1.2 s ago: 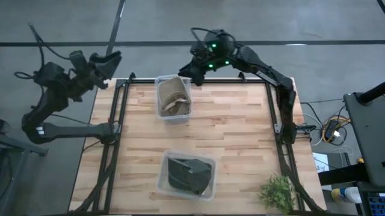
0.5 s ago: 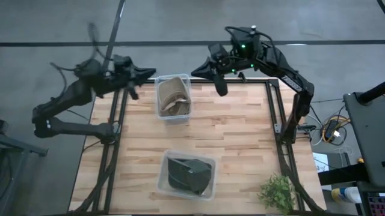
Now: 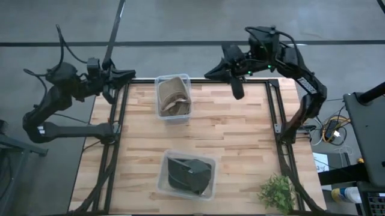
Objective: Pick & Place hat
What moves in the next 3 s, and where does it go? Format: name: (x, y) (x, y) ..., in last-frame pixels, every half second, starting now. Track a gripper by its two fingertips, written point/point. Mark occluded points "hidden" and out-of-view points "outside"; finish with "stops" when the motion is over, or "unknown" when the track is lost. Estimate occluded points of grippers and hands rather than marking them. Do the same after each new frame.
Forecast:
robot's left gripper: (143, 73)/(143, 73) (139, 73)/(139, 73) (144, 81)/(144, 81) (147, 101)/(147, 101) (147, 107)/(147, 107) (150, 113)/(150, 113) (153, 118)/(153, 118)
robot's right gripper: (204, 77)/(204, 77) (218, 87)/(218, 87) (233, 98)/(233, 98) (234, 114)/(234, 114) (235, 121)/(235, 121) (236, 125)/(236, 125) (236, 127)/(236, 127)

